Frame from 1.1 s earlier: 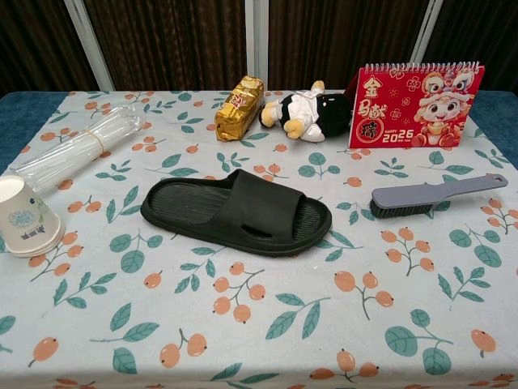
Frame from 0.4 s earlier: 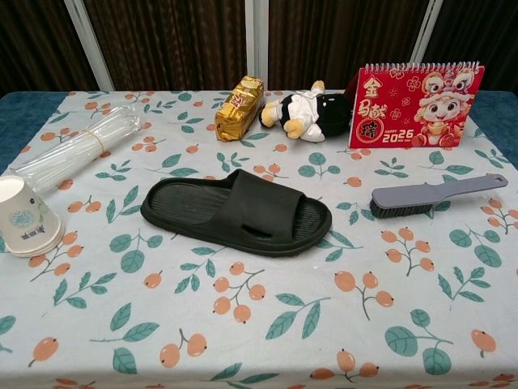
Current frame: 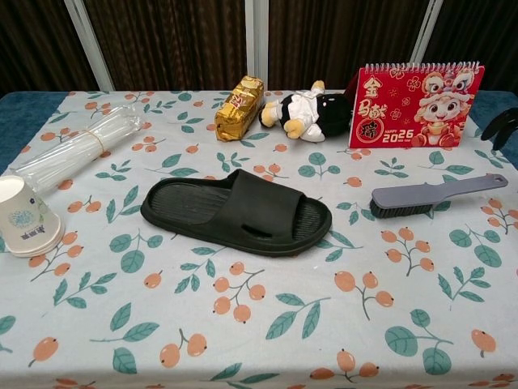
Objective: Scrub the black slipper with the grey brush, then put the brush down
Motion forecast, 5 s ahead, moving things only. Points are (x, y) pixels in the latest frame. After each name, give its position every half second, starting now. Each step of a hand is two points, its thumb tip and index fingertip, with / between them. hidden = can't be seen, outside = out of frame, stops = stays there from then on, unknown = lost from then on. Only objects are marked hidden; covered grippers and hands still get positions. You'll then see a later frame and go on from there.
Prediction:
grey brush: (431, 196) (431, 196) (431, 196) (429, 195) (426, 193) (421, 165) (404, 123) (386, 114) (379, 128) (359, 151) (318, 162)
left robot hand: outside outside outside outside outside outside outside (139, 207)/(199, 136) (174, 224)/(231, 165) (182, 223)/(225, 179) (186, 223)/(226, 181)
right robot hand: (516, 182)/(495, 150) (473, 206)/(466, 178) (465, 217)/(468, 195) (455, 217)/(468, 201) (443, 213)/(465, 200) (438, 172)/(463, 177) (418, 133)/(446, 142) (403, 123)/(430, 132) (397, 134)/(423, 143) (380, 154)/(405, 160) (342, 164)/(366, 170)

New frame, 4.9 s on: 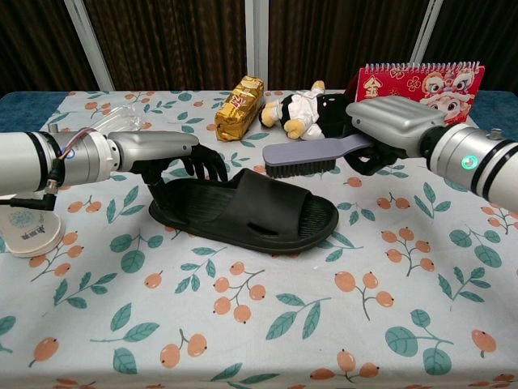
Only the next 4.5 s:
grey brush: (323, 154) (301, 195) (289, 169) (293, 202) (294, 151) (295, 201) (338, 168) (401, 136) (387, 172) (393, 168)
left robot hand: (185, 223)/(226, 181) (188, 221)/(227, 181) (190, 223)/(228, 183) (190, 223)/(228, 183) (191, 223)/(229, 183) (192, 223)/(229, 183) (192, 219)/(231, 179) (178, 173)/(223, 100) (130, 126)/(166, 36) outside
right robot hand: (346, 156)/(370, 163) (329, 194)/(351, 199) (316, 168)/(338, 175) (323, 201)/(345, 205) (320, 152)/(343, 161) (325, 200)/(347, 204) (363, 175)/(390, 178) (418, 153)/(444, 160) (442, 174)/(428, 134) (485, 161)/(448, 88)

